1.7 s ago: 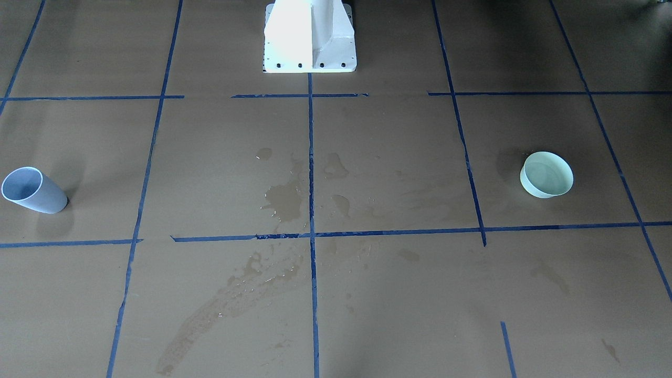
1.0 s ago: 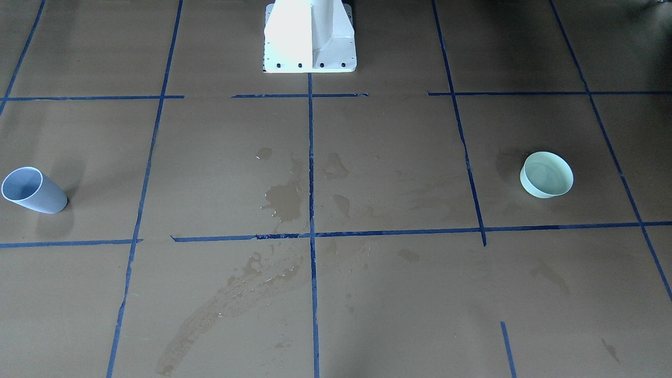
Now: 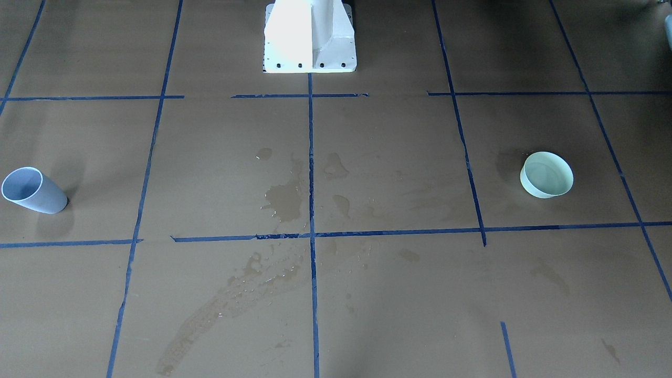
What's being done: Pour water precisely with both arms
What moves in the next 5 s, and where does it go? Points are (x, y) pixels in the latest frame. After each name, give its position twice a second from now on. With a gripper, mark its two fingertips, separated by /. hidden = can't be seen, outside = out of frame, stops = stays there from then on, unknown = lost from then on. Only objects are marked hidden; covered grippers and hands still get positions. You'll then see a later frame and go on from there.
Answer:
pale green bowl: (547, 174) (547, 174) (547, 174) (547, 174) (544, 173) (541, 172) (522, 176) (495, 182) (423, 182) (348, 180) (323, 183)
robot's left gripper: outside/(671, 143) (633, 162)/(594, 155) (599, 165)/(568, 162) (583, 166)/(554, 164) (569, 170)/(544, 169) (557, 172)/(550, 172) (548, 175)/(547, 175) (523, 187)/(522, 186) (441, 183)/(440, 183) (359, 180)/(358, 180) (337, 183)/(336, 183)

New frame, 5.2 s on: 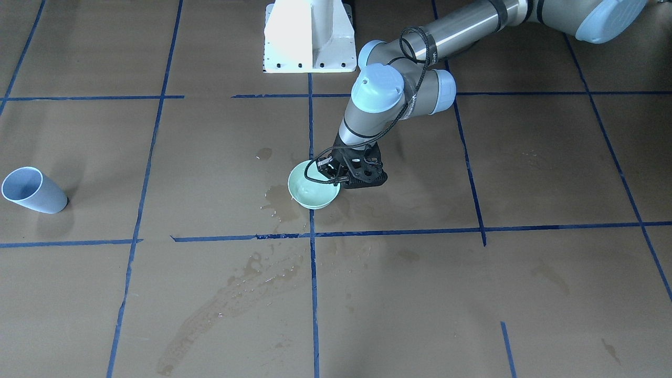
robot's left gripper: (334, 184)/(333, 184) (336, 183)/(327, 183) (354, 177)/(319, 180) (404, 167)/(366, 167) (434, 166)/(396, 163) stops
robot's right gripper: outside outside outside outside outside outside (22, 128)/outside (52, 149)/(10, 154) (64, 163)/(23, 167) (66, 175)/(25, 179) (67, 185)/(25, 188)

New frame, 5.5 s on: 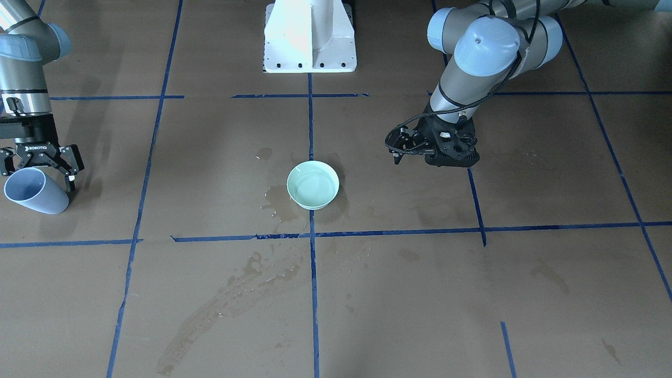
light blue cup: (37, 191) (37, 191) (37, 191) (37, 192) (38, 192) (40, 190) (55, 191) (76, 193) (119, 198) (169, 194) (220, 188)
robot's right gripper: (70, 190)/(27, 193) (69, 192)/(26, 194) (66, 194)/(23, 196) (65, 196)/(22, 198) (62, 199)/(26, 200) (63, 196)/(25, 199) (88, 199)/(48, 205) (104, 195)/(62, 202) (149, 203)/(108, 211) (226, 200)/(190, 206) (259, 195)/(228, 195)

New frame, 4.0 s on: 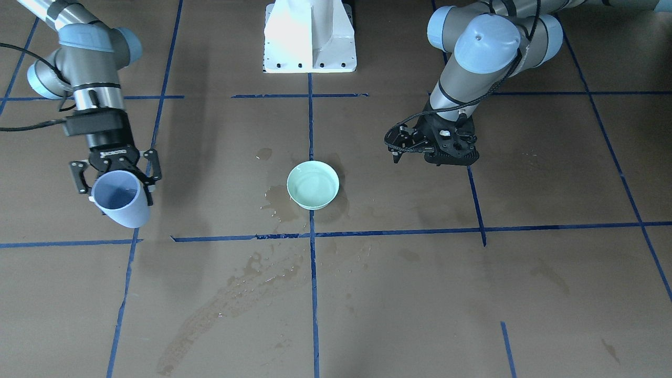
light blue cup: (121, 198) (171, 193) (221, 188) (257, 184) (262, 180) (268, 176) stops
robot's right gripper: (152, 203)/(111, 211) (228, 199)/(192, 205) (260, 194)/(228, 195) (261, 191)/(235, 190) (263, 187)/(243, 185) (268, 182)/(254, 180) (268, 180)/(258, 177) stops

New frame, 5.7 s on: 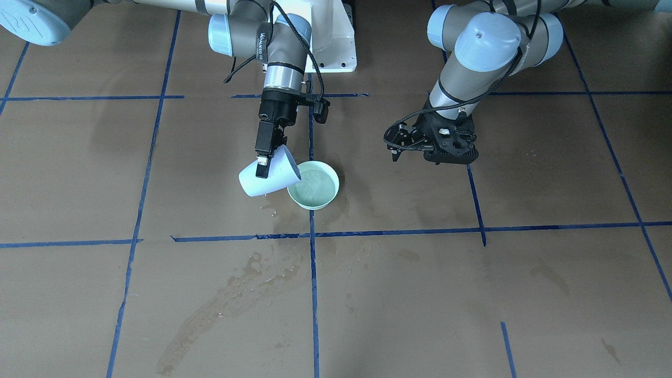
light blue cup: (270, 172) (271, 171) (273, 169) (263, 171) (233, 173) (161, 174) (113, 181) (78, 190) (43, 200) (26, 203) (21, 201)
robot's right gripper: (268, 178)/(261, 174) (270, 177)/(261, 173) (274, 175)/(260, 172) (279, 179)/(253, 180) (253, 176)/(217, 180) (192, 177)/(149, 181) (117, 188)/(75, 192) (81, 205)/(41, 209) (62, 210)/(24, 213) (51, 209)/(13, 212) (45, 208)/(8, 211)

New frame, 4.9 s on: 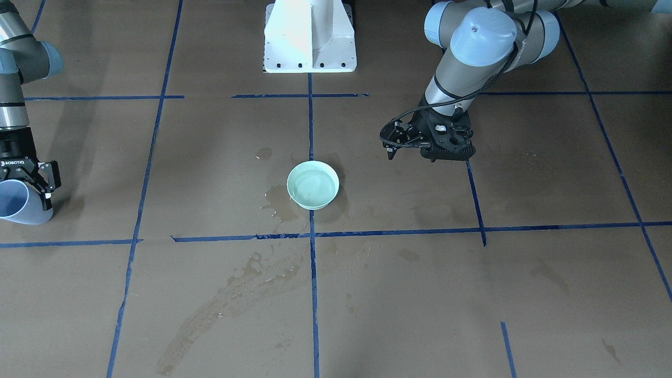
robot's left gripper: (428, 160)/(389, 158) (428, 160)/(390, 158) (428, 160)/(389, 158) (427, 160)/(389, 158) (427, 160)/(389, 158) (427, 160)/(389, 157) (424, 159)/(386, 157) (415, 157)/(377, 155) (392, 153)/(354, 153) (370, 156)/(333, 158) (353, 170)/(318, 175)
robot's right gripper: (46, 208)/(9, 211) (47, 207)/(7, 210) (48, 205)/(3, 208) (41, 196)/outside (52, 185)/(11, 192) (41, 162)/(1, 171) (9, 148)/outside outside outside outside outside

